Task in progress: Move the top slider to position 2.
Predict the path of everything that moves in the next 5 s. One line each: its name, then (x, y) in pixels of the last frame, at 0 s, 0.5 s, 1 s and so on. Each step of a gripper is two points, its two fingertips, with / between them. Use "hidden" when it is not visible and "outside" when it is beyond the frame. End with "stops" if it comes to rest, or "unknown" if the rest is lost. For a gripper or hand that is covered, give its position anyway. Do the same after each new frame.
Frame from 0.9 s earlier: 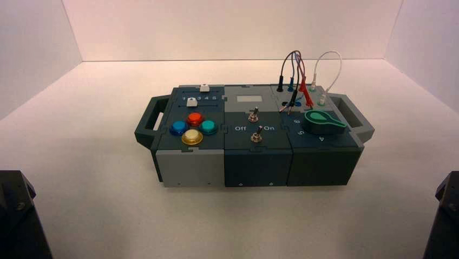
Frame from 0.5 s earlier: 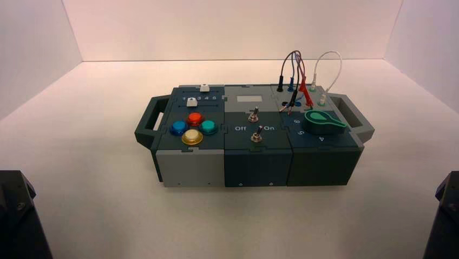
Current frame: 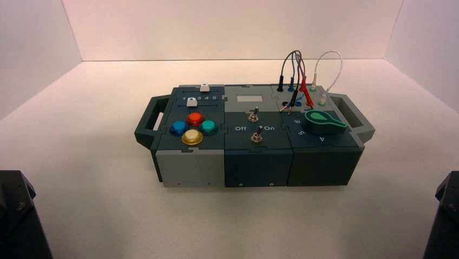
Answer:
robot's left gripper: outside outside (166, 18)/(166, 18) (197, 55)/(197, 55) (211, 62)/(211, 62) (214, 68)/(214, 68) (215, 70)/(215, 70) (215, 74)/(215, 74) (218, 76)/(218, 76) stops
robot's right gripper: outside outside outside (350, 12)/(350, 12) (345, 19)/(345, 19) (325, 28)/(325, 28) (305, 19)/(305, 19) (290, 11)/(290, 11) (288, 13)/(288, 12) (287, 13)/(287, 13) (289, 19)/(289, 19)

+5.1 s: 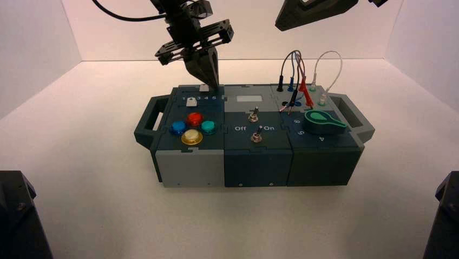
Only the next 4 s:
white slider knob: (204, 88) (202, 88) (199, 88) (197, 88) stops
robot's left gripper: (217, 79)/(217, 79) (215, 80)/(215, 80) (211, 80)/(211, 80) (209, 81)/(209, 81) (206, 81)/(206, 81) (206, 81)/(206, 81) (204, 79)/(204, 79) (206, 56)/(206, 56) (205, 47)/(205, 47)
robot's right gripper: (288, 19)/(288, 19) (289, 19)/(289, 19) (288, 24)/(288, 24) (288, 24)/(288, 24) (288, 24)/(288, 24) (288, 24)/(288, 24) (288, 24)/(288, 24) (289, 26)/(289, 26) (289, 36)/(289, 35)

